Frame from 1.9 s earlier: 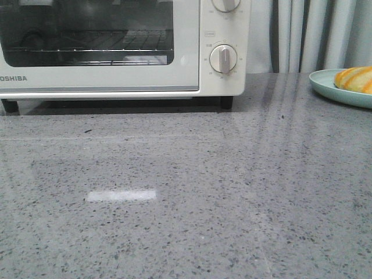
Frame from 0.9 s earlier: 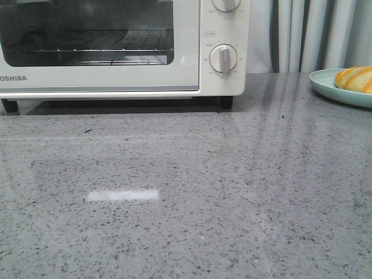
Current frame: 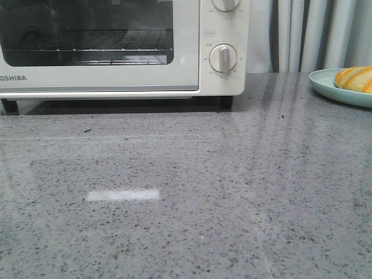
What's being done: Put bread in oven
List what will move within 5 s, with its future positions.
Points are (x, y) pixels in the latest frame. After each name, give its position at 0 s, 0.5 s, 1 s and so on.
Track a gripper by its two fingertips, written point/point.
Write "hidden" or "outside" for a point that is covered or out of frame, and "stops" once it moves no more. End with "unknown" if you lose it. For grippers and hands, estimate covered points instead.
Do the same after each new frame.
oven door with glass window: (99, 44) (99, 44) (99, 44) (99, 45) (98, 70) (96, 111) (98, 122) stops
golden croissant bread: (360, 80) (360, 80) (360, 80) (360, 80) (360, 80) (360, 80) (360, 80) (360, 80) (360, 78) (357, 3) hidden
left gripper: outside outside outside outside outside (29, 120)/(20, 139) (27, 128)/(19, 148) outside outside outside outside
right gripper: outside outside outside outside outside outside outside (367, 10)/(363, 3) (366, 95)/(355, 80) (370, 21)/(357, 5) outside

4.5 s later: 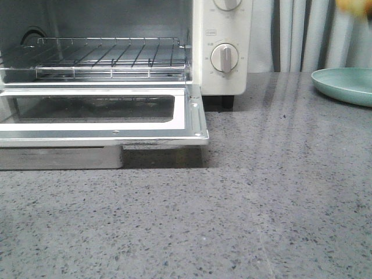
golden croissant bread: (357, 3) hidden hidden (79, 25) (81, 36) (85, 41) stops
right gripper: (370, 21)/(357, 5) outside outside (107, 52)/(59, 22) outside outside outside outside outside outside outside

